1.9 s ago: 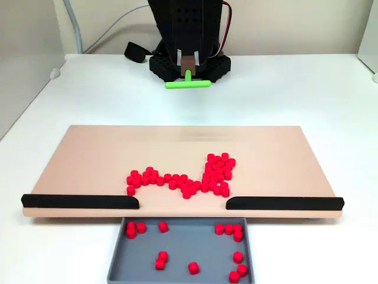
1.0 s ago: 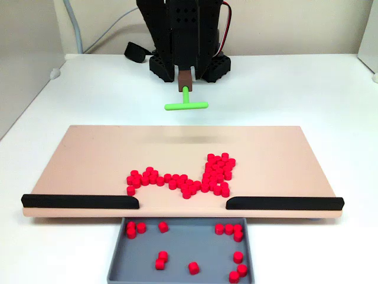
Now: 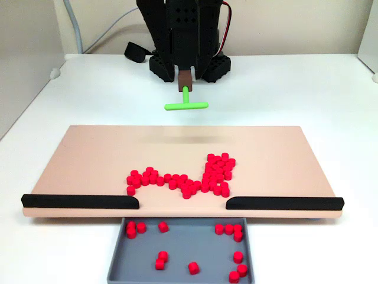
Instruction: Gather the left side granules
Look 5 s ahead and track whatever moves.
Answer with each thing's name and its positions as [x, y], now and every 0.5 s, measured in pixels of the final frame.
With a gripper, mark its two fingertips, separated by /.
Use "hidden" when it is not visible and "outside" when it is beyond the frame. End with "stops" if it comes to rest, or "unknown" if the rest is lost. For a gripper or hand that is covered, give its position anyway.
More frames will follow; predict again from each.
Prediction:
green T-shaped pusher with brown handle: [186, 91] [186, 91] [173, 91] [169, 92] [200, 93] [227, 103] [254, 112] [273, 126] [284, 140] [282, 150] [274, 154]
gripper: [192, 80]/[184, 80] [192, 80]/[184, 80] [183, 81]/[175, 80] [189, 82]/[182, 81] [222, 86]/[216, 83] [249, 96]/[244, 93] [284, 109]/[280, 106] [302, 123]/[299, 119] [309, 142]/[305, 137] [311, 151]/[308, 146] [300, 157]/[297, 151]

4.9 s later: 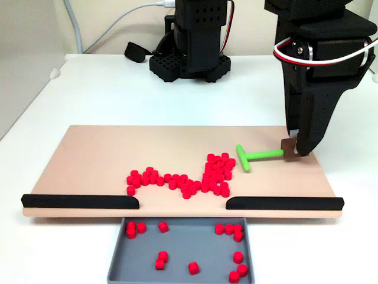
green T-shaped pusher with brown handle: [275, 154] [269, 156] [264, 158] [260, 158] [254, 159] [249, 160] [244, 161] [239, 162] [234, 163] [233, 164] [241, 157]
gripper: [301, 157]/[298, 151] [294, 160]/[291, 155] [288, 163]/[286, 157] [284, 164]/[282, 158] [279, 165]/[277, 159] [272, 166]/[270, 160] [269, 167]/[267, 160] [262, 168]/[260, 162] [256, 169]/[254, 162] [256, 169]/[254, 162] [265, 165]/[262, 159]

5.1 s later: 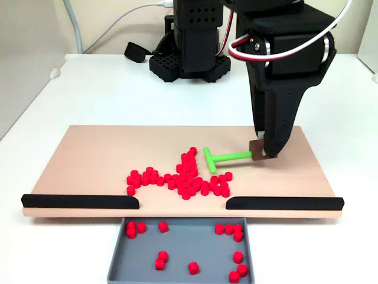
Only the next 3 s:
green T-shaped pusher with brown handle: [243, 156] [243, 109] [223, 75] [202, 69] [192, 70] [188, 70] [187, 72]
gripper: [268, 161]/[265, 155] [271, 112]/[266, 107] [236, 66]/[227, 64] [203, 58]/[193, 58] [197, 61]/[187, 60] [195, 61]/[185, 61] [194, 62]/[183, 62]

